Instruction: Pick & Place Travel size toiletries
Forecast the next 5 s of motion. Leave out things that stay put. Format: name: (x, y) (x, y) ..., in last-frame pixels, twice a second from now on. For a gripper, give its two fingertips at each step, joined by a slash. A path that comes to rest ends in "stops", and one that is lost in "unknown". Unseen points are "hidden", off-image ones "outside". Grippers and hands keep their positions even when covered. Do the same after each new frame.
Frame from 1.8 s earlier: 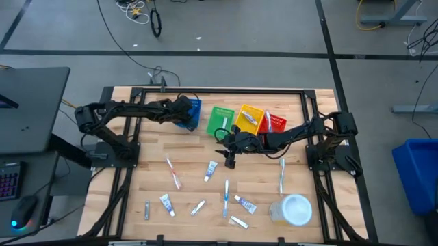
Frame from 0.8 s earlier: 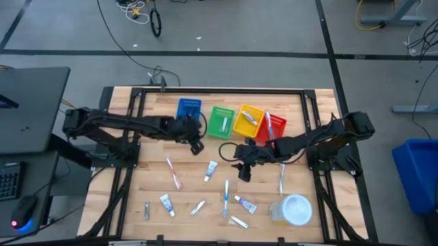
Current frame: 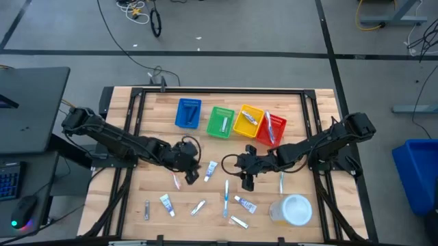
robot's left gripper: (199, 164)/(201, 167) (169, 182)/(172, 185) (153, 199)/(159, 202) (138, 220)/(146, 222) (140, 214)/(147, 216) (144, 216)/(149, 218) (149, 215)/(151, 217) (157, 194)/(159, 196) (177, 166)/(179, 168) (206, 141)/(207, 144) (218, 121)/(219, 124)
robot's right gripper: (233, 174)/(234, 166) (232, 169)/(233, 161) (224, 157)/(225, 149) (222, 151)/(222, 142) (219, 149)/(220, 141) (219, 149)/(220, 141) (219, 149)/(220, 141) (219, 149)/(220, 141) (223, 155)/(223, 148) (233, 163)/(235, 156) (233, 164)/(234, 158)

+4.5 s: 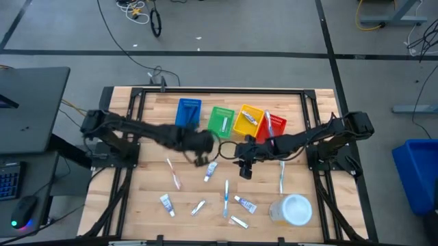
robot's left gripper: (206, 141)/(207, 144) (218, 121)/(219, 124) (214, 121)/(216, 123) (216, 123)/(218, 126) (216, 121)/(219, 127) (217, 115)/(220, 119) (217, 116)/(220, 120) (216, 116)/(219, 121) (215, 117)/(218, 122) (215, 117)/(218, 121) (200, 110)/(204, 114)
robot's right gripper: (233, 163)/(235, 156) (233, 164)/(234, 158) (229, 161)/(231, 154) (228, 161)/(230, 154) (228, 161)/(230, 154) (235, 179)/(236, 171) (230, 195)/(230, 185) (240, 210)/(241, 201) (239, 207)/(241, 196) (241, 201)/(242, 195) (241, 191)/(242, 186)

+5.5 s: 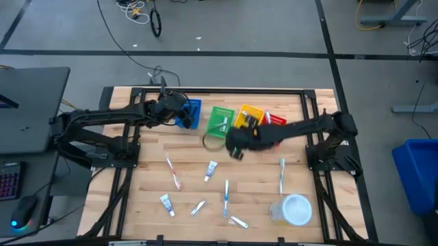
robot's right gripper: (235, 136)/(237, 132) (239, 118)/(242, 115) (241, 121)/(245, 115) (246, 127)/(251, 121) (262, 155)/(269, 150) (279, 166)/(287, 162) (283, 168)/(290, 163) (277, 165)/(284, 161) (274, 166)/(282, 163) (278, 169)/(286, 168) (278, 172)/(286, 172)

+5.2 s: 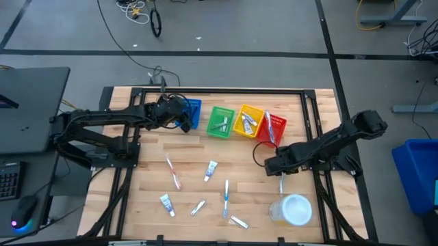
wrapped pale green toothbrush: (282, 176) (281, 176) (276, 174) (267, 145) (267, 126) stops
robot's left gripper: (185, 106)/(190, 111) (185, 106)/(190, 111) (186, 106)/(190, 110) (186, 106)/(191, 110) (187, 105)/(192, 110) (187, 105)/(192, 110) (187, 105)/(192, 110) (189, 105)/(193, 109) (193, 117)/(196, 121) (194, 132)/(197, 137) (189, 143)/(192, 148)
robot's right gripper: (279, 173)/(286, 172) (279, 173)/(281, 172) (272, 168)/(273, 168) (252, 143)/(253, 142) (262, 119)/(263, 118) (266, 126)/(267, 125) (264, 123)/(269, 122) (247, 120)/(253, 117) (235, 139)/(237, 133) (235, 150)/(236, 143) (235, 150)/(236, 143)

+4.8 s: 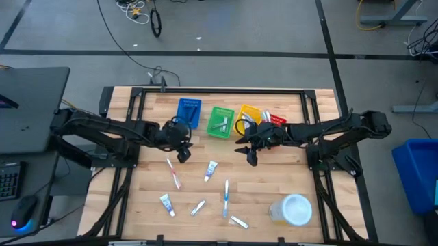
robot's left gripper: (189, 139)/(192, 144) (189, 149)/(191, 155) (198, 164)/(199, 170) (199, 200)/(199, 205) (200, 206)/(200, 212) (199, 199)/(201, 206) (198, 198)/(201, 204) (199, 200)/(202, 206) (198, 201)/(201, 206) stops

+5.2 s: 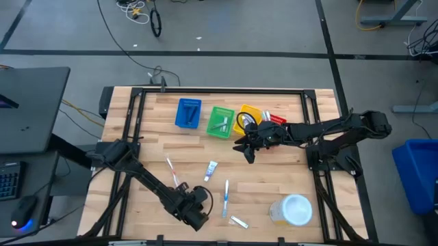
robot's left gripper: (198, 200)/(200, 203) (202, 163)/(205, 165) (219, 130)/(221, 132) (223, 122)/(225, 124) (223, 124)/(225, 127) (218, 124)/(220, 127) (204, 117)/(206, 121) (196, 138)/(197, 141) stops
robot's right gripper: (233, 148)/(235, 143) (237, 155)/(238, 150) (242, 151)/(243, 144) (238, 149)/(239, 142) (236, 148)/(237, 141) (236, 148)/(237, 141) (236, 148)/(237, 141) (236, 154)/(236, 147) (222, 160)/(220, 150) (213, 175)/(209, 165) (212, 180)/(207, 170)

